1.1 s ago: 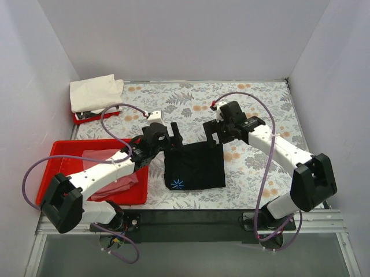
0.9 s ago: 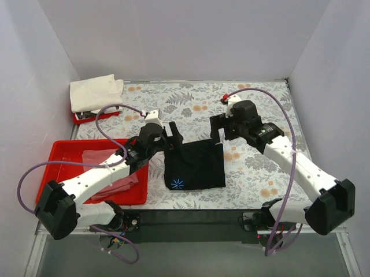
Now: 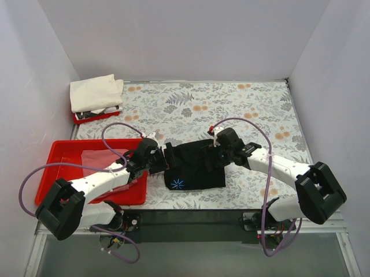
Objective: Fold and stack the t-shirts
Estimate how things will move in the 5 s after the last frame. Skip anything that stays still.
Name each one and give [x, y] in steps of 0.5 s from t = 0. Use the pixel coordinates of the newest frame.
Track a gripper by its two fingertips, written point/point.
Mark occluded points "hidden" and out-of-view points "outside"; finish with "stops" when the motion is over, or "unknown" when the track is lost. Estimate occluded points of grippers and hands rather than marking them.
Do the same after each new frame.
black t-shirt with blue star print: [195, 166] [195, 166] [195, 165] [196, 165] [197, 164] [197, 160] [189, 144] [178, 125] [149, 98] [123, 79] [97, 83]
robot's left gripper: [165, 168]/[180, 164] [161, 168]/[176, 162] [161, 171]/[177, 165] [171, 175]/[185, 169] [177, 173]/[190, 166] [184, 171]/[189, 169] [182, 161]/[183, 161] [170, 124]/[170, 124] [146, 96]/[146, 96] [122, 75]/[123, 75] [87, 82]/[88, 82]
robot's right gripper: [204, 168]/[220, 161] [206, 170]/[222, 164] [205, 168]/[221, 162] [205, 168]/[221, 162] [204, 168]/[219, 162] [201, 167]/[216, 161] [201, 168]/[216, 161] [204, 171]/[220, 164] [207, 173]/[223, 166] [206, 176]/[221, 168] [203, 176]/[216, 168]

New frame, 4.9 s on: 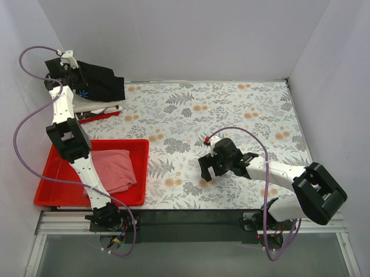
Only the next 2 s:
robot's left gripper: [88, 81]/[89, 81] [74, 86]/[89, 82] [82, 83]/[99, 76] [117, 110]/[136, 104] [127, 127]/[145, 121]
robot's right gripper: [203, 176]/[217, 168] [201, 176]/[215, 168] [203, 173]/[218, 164] [215, 142]/[233, 137] [233, 129]/[252, 127]

